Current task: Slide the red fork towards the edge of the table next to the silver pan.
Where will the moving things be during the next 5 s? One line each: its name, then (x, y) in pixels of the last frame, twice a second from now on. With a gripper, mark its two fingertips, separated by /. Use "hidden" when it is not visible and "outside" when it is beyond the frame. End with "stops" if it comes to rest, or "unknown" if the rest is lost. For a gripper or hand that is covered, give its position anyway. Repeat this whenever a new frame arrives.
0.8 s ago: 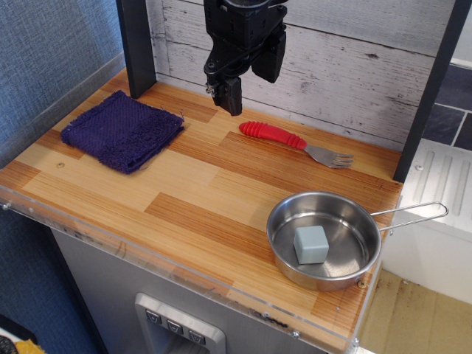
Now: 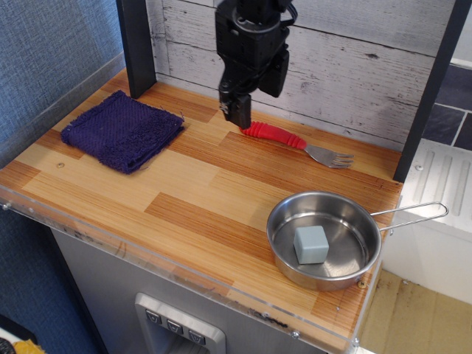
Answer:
red-handled fork: (295, 143) (295, 143) (295, 141) (294, 135) (294, 129) (290, 117) (240, 126) (190, 160) (172, 195) (167, 216) (176, 221)
black robot gripper: (244, 128)/(275, 96) (252, 143)/(279, 112) (259, 148)/(282, 119) (262, 139)/(282, 116) (265, 130)/(283, 112) (263, 117)/(278, 101) (205, 127)/(224, 108) (158, 162)/(179, 142) (141, 197)/(162, 177) (136, 219)/(156, 198) (146, 224)/(164, 204)

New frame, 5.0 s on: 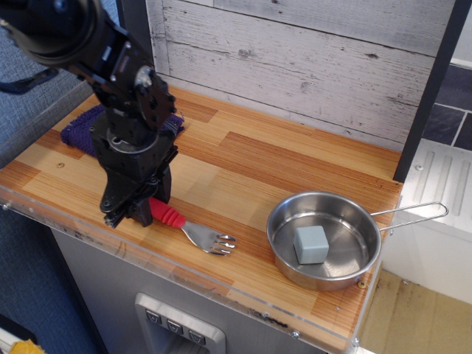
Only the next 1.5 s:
black robot gripper: (146, 224)/(164, 204) (150, 230)/(169, 204) (149, 219)/(176, 184) (157, 180)/(188, 142)

